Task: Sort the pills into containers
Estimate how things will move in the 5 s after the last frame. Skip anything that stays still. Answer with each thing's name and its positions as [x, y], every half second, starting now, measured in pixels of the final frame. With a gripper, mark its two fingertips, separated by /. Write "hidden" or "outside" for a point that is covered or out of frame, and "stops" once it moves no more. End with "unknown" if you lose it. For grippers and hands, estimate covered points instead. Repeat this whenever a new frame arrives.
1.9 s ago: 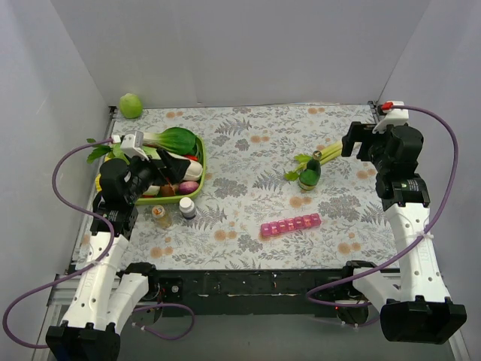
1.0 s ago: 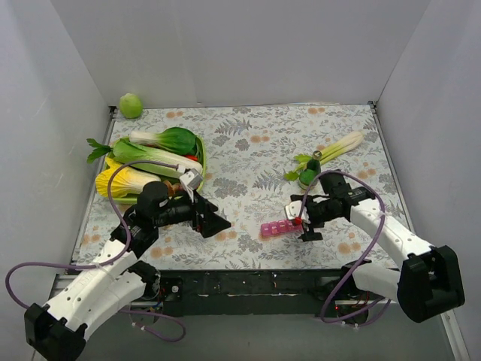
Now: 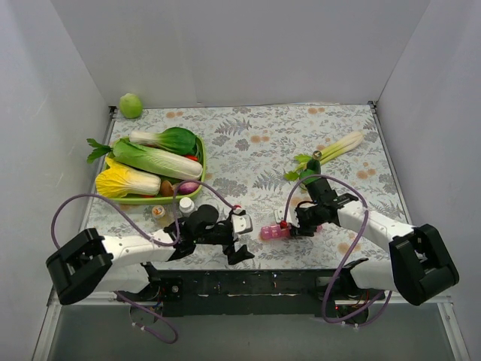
robot's left gripper: [250, 229]/[255, 256] [262, 224]/[267, 249] [265, 229]/[269, 247] [266, 236]/[269, 246] [262, 233]/[267, 239] [247, 222]/[257, 226] [247, 221]/[258, 227] [256, 231]/[265, 240] [259, 224]/[263, 227] [258, 224]/[266, 226] [241, 191]/[260, 199]

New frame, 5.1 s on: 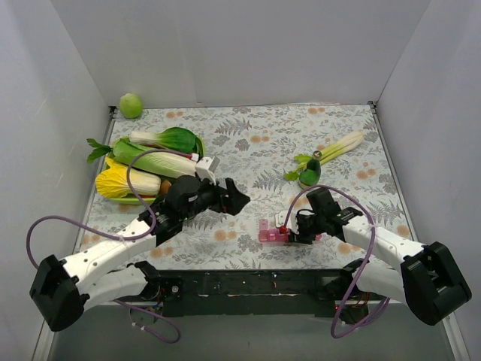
white pill bottle: hidden hidden hidden [188, 209] [189, 209] [211, 212] [250, 216] [267, 217] [277, 215] [280, 214] [284, 225]
white bottle cap: hidden hidden hidden hidden hidden hidden [241, 210] [259, 210] [268, 208] [270, 210] [273, 223]
robot's left gripper: [227, 191]/[249, 197] [190, 207]/[216, 203] [178, 212]/[206, 204] [175, 206]/[196, 199] [179, 203]/[191, 199] [198, 206]/[208, 205] [245, 210]/[252, 212] [257, 206]/[264, 208] [266, 201]/[272, 203] [257, 198]/[272, 205] [238, 206]/[247, 234]
robot's right gripper: [290, 240]/[288, 228] [291, 241]/[290, 220] [293, 233]/[296, 207] [293, 234]/[295, 209] [293, 233]/[296, 208] [295, 235]/[295, 208] [285, 234]/[281, 205] [281, 237]/[275, 209] [271, 227]/[269, 205] [272, 225]/[271, 210] [284, 245]/[279, 229]

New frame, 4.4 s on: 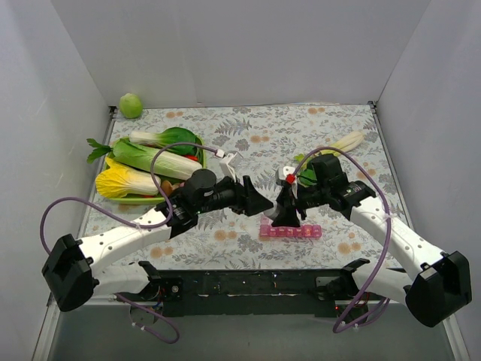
white pill bottle: [279, 213] [283, 224] [288, 235] [288, 237] [288, 237] [288, 232] stops
white bottle cap: [269, 208] [272, 221] [276, 234] [276, 237] [276, 236] [278, 231] [280, 225] [280, 231] [279, 231] [279, 232] [280, 228]
robot's left gripper: [261, 199]/[272, 203] [236, 203]/[246, 230] [257, 220]/[261, 251] [274, 224]/[275, 253] [280, 233]/[281, 242] [274, 229]/[281, 228] [258, 235]/[274, 242] [270, 219]/[276, 251] [282, 222]/[286, 243] [279, 226]/[285, 233] [271, 233]/[287, 224]
robot's right gripper: [271, 223]/[270, 208] [283, 243]/[278, 226] [286, 248]/[280, 231] [286, 249]/[281, 233] [286, 249]/[281, 232] [284, 240]/[281, 223] [287, 238]/[286, 221] [288, 243]/[285, 226] [288, 243]/[285, 227] [289, 243]/[286, 226] [288, 238]/[286, 222]

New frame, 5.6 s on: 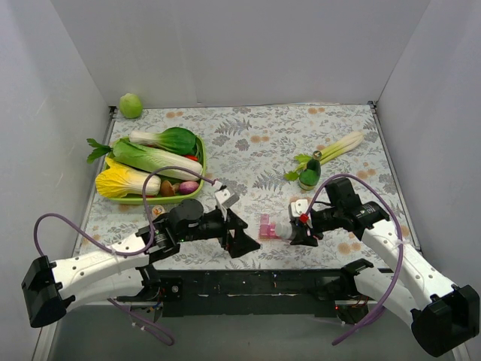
robot's left gripper: [248, 226]/[261, 245] [262, 212]/[267, 244] [275, 214]/[277, 246] [283, 227]/[284, 238] [279, 235]/[286, 235] [275, 235]/[281, 230] [273, 237]/[278, 232] [261, 239]/[274, 241] [259, 221]/[266, 249] [275, 219]/[279, 246] [279, 230]/[282, 240]

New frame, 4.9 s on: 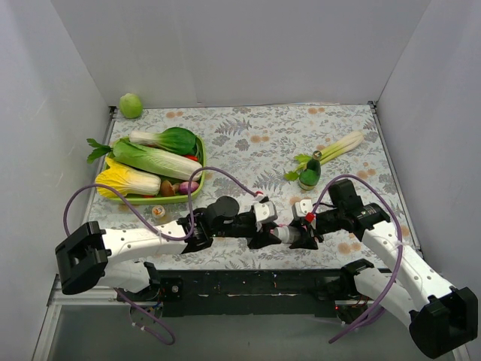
white pill bottle: [289, 235] [290, 233] [289, 232] [290, 231] [290, 230] [291, 229] [292, 229] [292, 228] [292, 227] stops
white bottle cap: [276, 235] hidden hidden hidden [201, 240] stops
robot's left gripper: [279, 231]/[281, 239] [266, 226]/[271, 224] [220, 234]/[229, 231] [194, 243]/[210, 235] [214, 228]/[235, 224] [251, 226]/[264, 241] [267, 221]/[280, 230] [276, 227]/[292, 229] [288, 229]/[296, 229] [288, 227]/[298, 225] [288, 226]/[297, 224]
robot's right gripper: [288, 246]/[285, 229] [288, 243]/[285, 227] [289, 242]/[287, 225] [289, 241]/[287, 224] [289, 241]/[288, 224] [290, 240]/[288, 223] [290, 239]/[289, 222] [290, 239]/[289, 222] [291, 239]/[290, 222] [290, 240]/[289, 218] [289, 235]/[289, 218]

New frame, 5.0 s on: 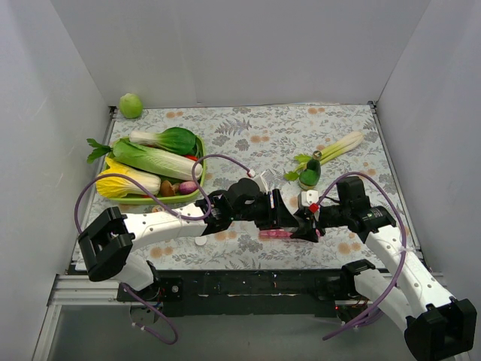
white pill bottle: [292, 223] [301, 199] [339, 111] [348, 128] [305, 182] [288, 210] [283, 213] [280, 213] [277, 213] [274, 214] [273, 214]
robot's left gripper: [288, 226]/[297, 224] [265, 196]/[283, 194] [213, 185]/[230, 188] [217, 193]/[237, 198] [216, 206]/[238, 216] [218, 230]/[237, 235] [217, 228]/[236, 231] stops
robot's right gripper: [289, 235]/[289, 218] [289, 213]/[288, 196] [323, 120]/[333, 103] [326, 136]/[339, 113] [291, 191]/[296, 173] [285, 232]/[284, 216] [286, 238]/[285, 222] stops

